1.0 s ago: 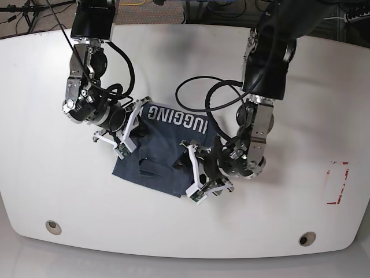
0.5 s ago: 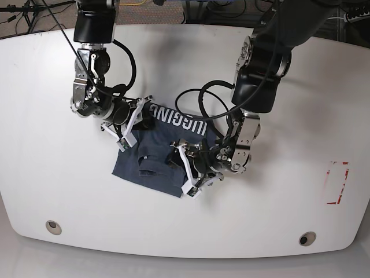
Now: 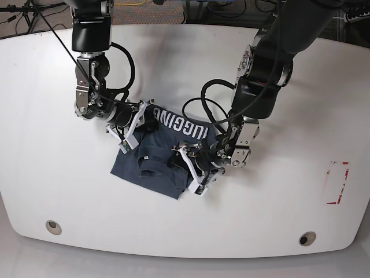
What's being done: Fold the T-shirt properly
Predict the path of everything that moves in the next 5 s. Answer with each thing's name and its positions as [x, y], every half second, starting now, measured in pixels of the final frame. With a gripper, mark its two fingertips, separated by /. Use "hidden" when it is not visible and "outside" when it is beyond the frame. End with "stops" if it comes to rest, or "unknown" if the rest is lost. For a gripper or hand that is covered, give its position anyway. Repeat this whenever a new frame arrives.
navy T-shirt with white lettering: [165, 150] [172, 147] [183, 145] [186, 144] [187, 144] [203, 137] [227, 120] [228, 119] [228, 119] [238, 118] [286, 116]
robot's left gripper: [189, 176]/[173, 169] [197, 175]/[180, 168] [206, 181]/[188, 174] [217, 176]/[199, 167] [229, 151]/[211, 141] [244, 139]/[225, 130] [264, 146]/[245, 137] [238, 152]/[218, 141] [218, 145]/[198, 136] [227, 140]/[208, 134] [286, 139]/[267, 134]
robot's right gripper: [156, 130]/[152, 131] [149, 142]/[145, 145] [134, 164]/[130, 166] [143, 172]/[139, 174] [159, 166]/[155, 167] [181, 159]/[177, 160] [196, 142]/[193, 145] [172, 153]/[167, 155] [153, 154]/[149, 157] [135, 152]/[130, 154] [124, 147]/[119, 149]

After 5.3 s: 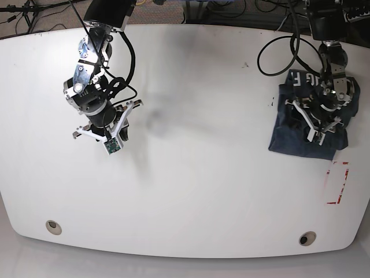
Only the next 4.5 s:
navy T-shirt with white lettering: [314, 115] [342, 106] [369, 97] stops
robot's left gripper: [312, 134]/[294, 128] [346, 125]/[330, 119] [367, 114]/[352, 107] [358, 143]/[341, 134] [331, 154]/[311, 146] [313, 124]/[291, 122] [290, 51]/[268, 47] outside outside outside
robot's right gripper: [123, 142]/[118, 144] [134, 128]/[129, 130] [135, 120]/[130, 123] [135, 122]/[131, 125] [137, 128]/[132, 131] [122, 110]/[116, 111] [116, 59]/[111, 60] [121, 12]/[116, 12] outside outside

